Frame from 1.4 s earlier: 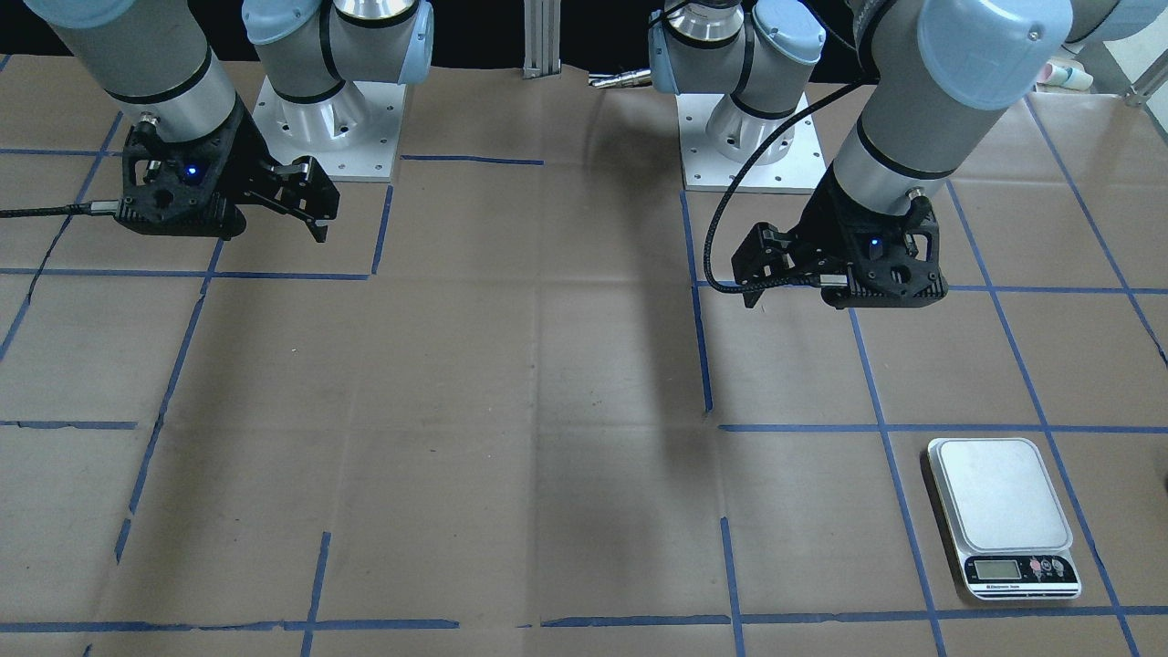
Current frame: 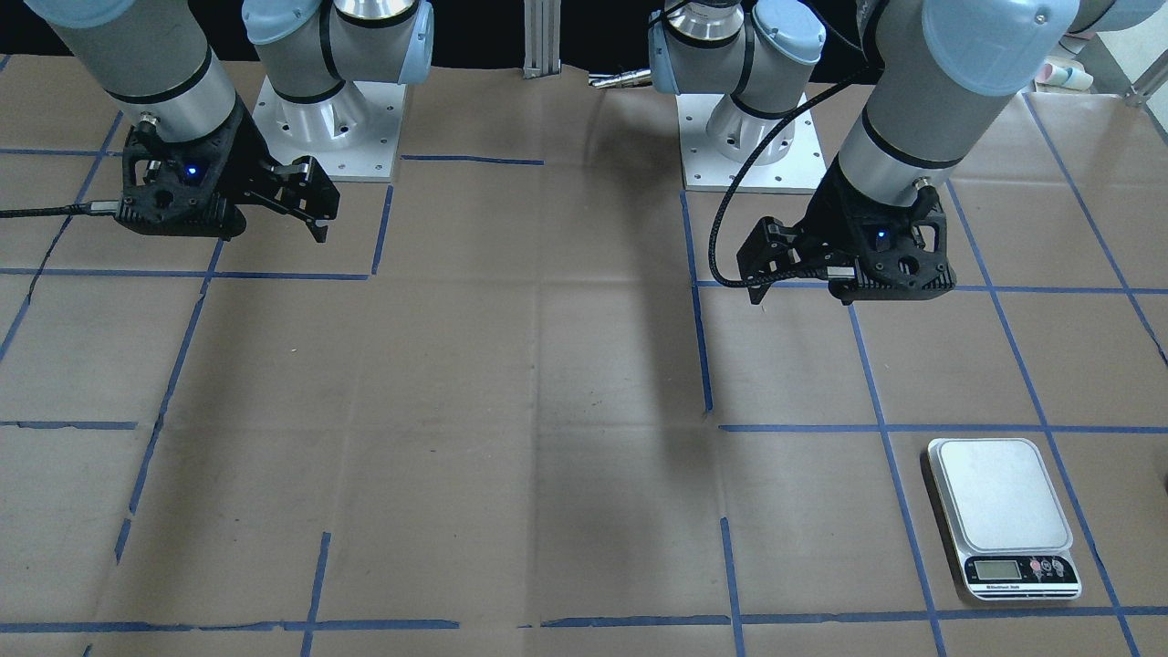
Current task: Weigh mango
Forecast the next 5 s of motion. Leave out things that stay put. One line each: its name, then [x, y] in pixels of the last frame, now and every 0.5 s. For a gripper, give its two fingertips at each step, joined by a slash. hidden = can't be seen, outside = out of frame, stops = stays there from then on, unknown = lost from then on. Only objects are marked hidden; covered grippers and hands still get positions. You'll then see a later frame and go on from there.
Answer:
robot's left gripper: [838, 301]/[756, 300] [843, 302]/[760, 301] [927, 324]/[845, 319] [1137, 375]/[1065, 380] outside outside outside outside outside [1124, 521]/[1081, 517] [1056, 515]/[1011, 508]

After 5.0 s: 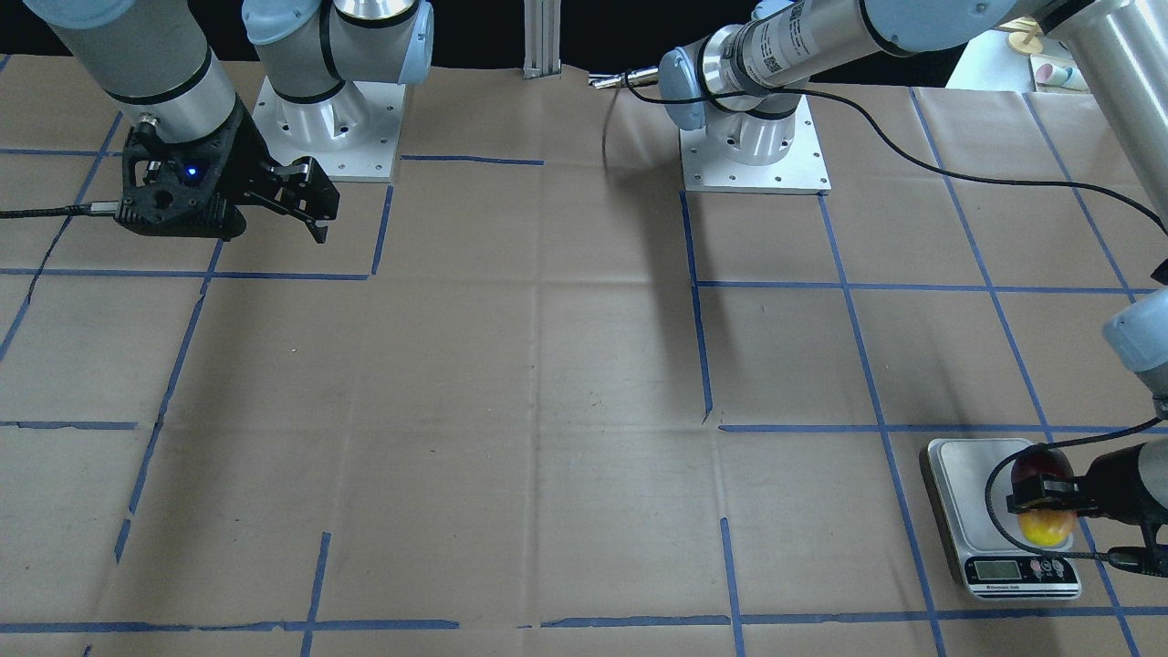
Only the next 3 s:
red-yellow mango: [1044, 498] [1026, 495] stops
robot's left gripper: [1057, 515]/[1012, 508] [1035, 511]/[991, 506] [1041, 510]/[987, 504] [1056, 482]/[987, 476] [969, 412]/[890, 411] [854, 356]/[770, 355] [827, 341]/[741, 338]

